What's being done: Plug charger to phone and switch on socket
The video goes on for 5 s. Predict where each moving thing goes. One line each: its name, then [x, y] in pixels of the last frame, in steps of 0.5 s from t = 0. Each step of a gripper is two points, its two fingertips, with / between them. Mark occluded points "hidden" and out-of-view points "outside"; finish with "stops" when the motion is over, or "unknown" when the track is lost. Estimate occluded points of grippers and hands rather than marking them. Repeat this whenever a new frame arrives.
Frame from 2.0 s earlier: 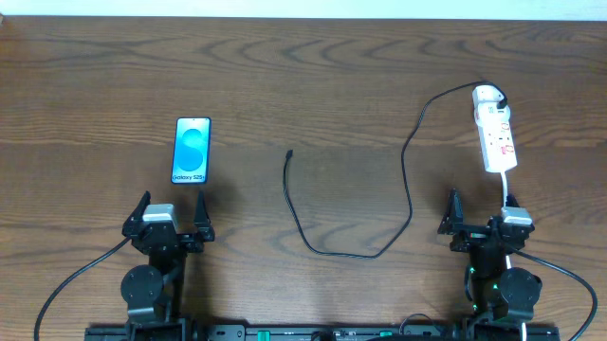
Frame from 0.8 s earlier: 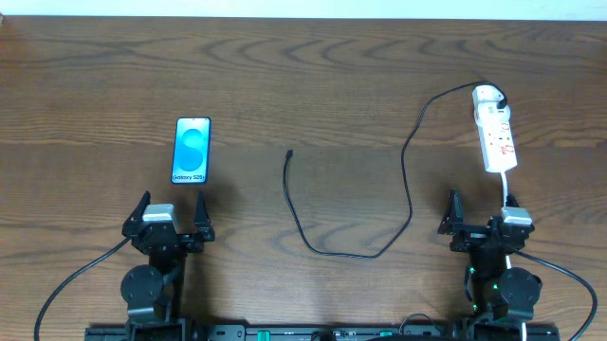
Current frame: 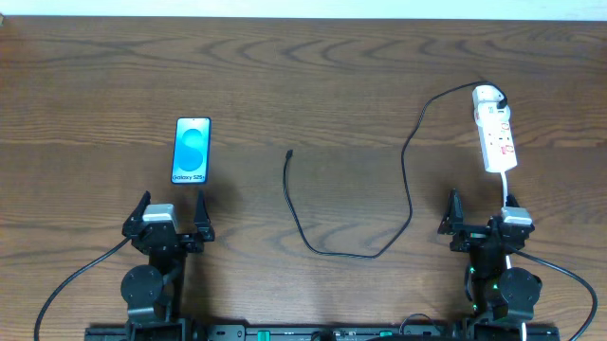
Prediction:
robot's left gripper: [155, 196]/[207, 194] [155, 196]/[207, 194] [155, 196]/[207, 194] [152, 197]/[204, 194] [150, 198]/[202, 194] [156, 190]/[206, 189] [160, 155]/[211, 157] [164, 130]/[213, 131] [172, 126]/[217, 122] [175, 135]/[218, 129] [162, 140]/[207, 135]

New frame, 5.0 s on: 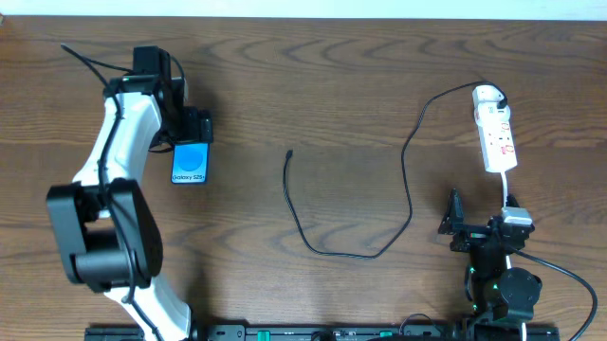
blue-screen smartphone: [192, 151] [192, 151] [192, 151] [192, 151] [193, 152] [194, 156] [197, 162] stops
robot's left gripper: [162, 140]/[207, 135] [168, 151]/[211, 146] [173, 153]/[215, 150] [174, 151]/[215, 147] [177, 153]/[212, 150] [178, 161]/[211, 155] [183, 174]/[213, 160] [186, 175]/[214, 158] stops

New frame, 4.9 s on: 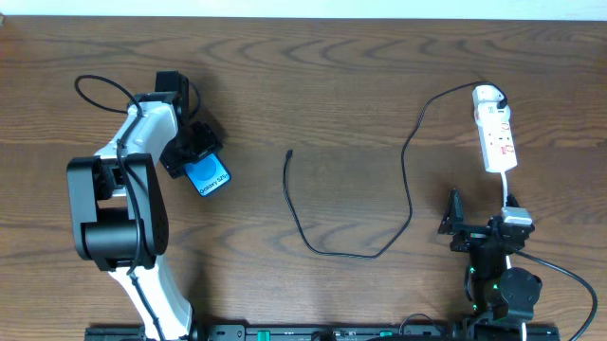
blue-screen smartphone: [198, 162] [198, 162] [198, 162] [198, 162] [198, 162] [198, 164] [199, 167] [210, 166] [217, 159] [221, 150] [224, 145]
robot's left gripper: [185, 172]/[212, 154] [185, 173]/[212, 153] [184, 175]/[215, 152] [183, 177]/[213, 154] [182, 177]/[211, 153] [184, 176]/[208, 156] [186, 186]/[211, 165] [201, 176]/[224, 154] [219, 171]/[235, 142] [225, 164]/[230, 130] [231, 161]/[233, 127]

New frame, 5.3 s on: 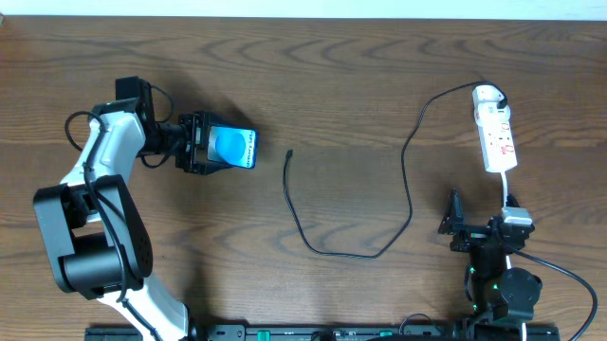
blue-screen smartphone: [224, 145] [224, 145] [224, 145] [224, 145] [224, 145] [215, 139] [203, 133] stops
robot's left gripper: [231, 161]/[233, 127] [231, 161]/[233, 127] [231, 161]/[233, 127] [231, 161]/[233, 127] [231, 161]/[233, 127] [228, 152]/[229, 118] [208, 150]/[207, 116] stops
robot's right gripper: [466, 189]/[519, 194] [470, 187]/[523, 193] [468, 186]/[521, 191] [462, 185]/[513, 187] [453, 158]/[503, 156] [433, 142]/[475, 136] [406, 121]/[437, 113] [337, 115]/[364, 107] [289, 136]/[315, 129] [292, 137]/[310, 141] [288, 154]/[301, 160]

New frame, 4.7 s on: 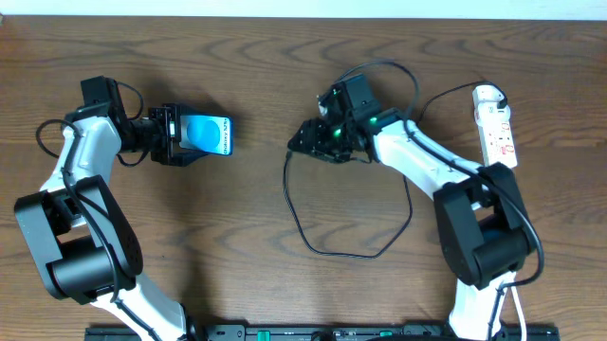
blue-screen smartphone: [199, 132] [199, 132] [199, 132] [199, 132] [200, 133] [202, 135] [211, 136] [223, 140] [228, 142] stops
robot's left gripper: [204, 149]/[203, 115] [204, 149]/[203, 115] [204, 149]/[203, 115] [204, 149]/[203, 115] [202, 148]/[204, 115] [201, 147]/[206, 117] [211, 147]/[219, 118] [223, 149]/[235, 121] [224, 150]/[237, 122] [225, 153]/[237, 125] [230, 153]/[243, 126]
robot's right gripper: [288, 147]/[306, 154] [282, 158]/[293, 164] [278, 160]/[285, 165] [282, 162]/[282, 162] [286, 165]/[286, 165] [283, 168]/[283, 168] [274, 180]/[274, 180] stops

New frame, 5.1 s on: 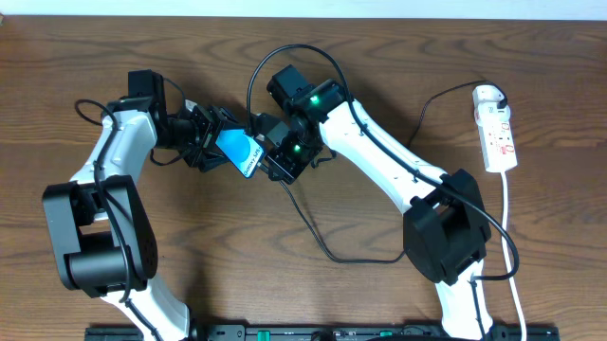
black charging cable: [383, 183] [383, 183] [383, 184] [383, 184] [383, 183] [383, 183] [382, 184] [385, 181] [389, 175] [385, 171] [383, 170]
robot's right gripper: [271, 179]/[271, 179] [275, 179]/[275, 179] [273, 182]/[273, 182] [273, 180]/[273, 180] [272, 179]/[272, 179] [271, 179]/[271, 179] [269, 182]/[269, 182] [274, 178]/[274, 178] [294, 152]/[294, 152] [288, 141]/[288, 141] [289, 151]/[292, 151]

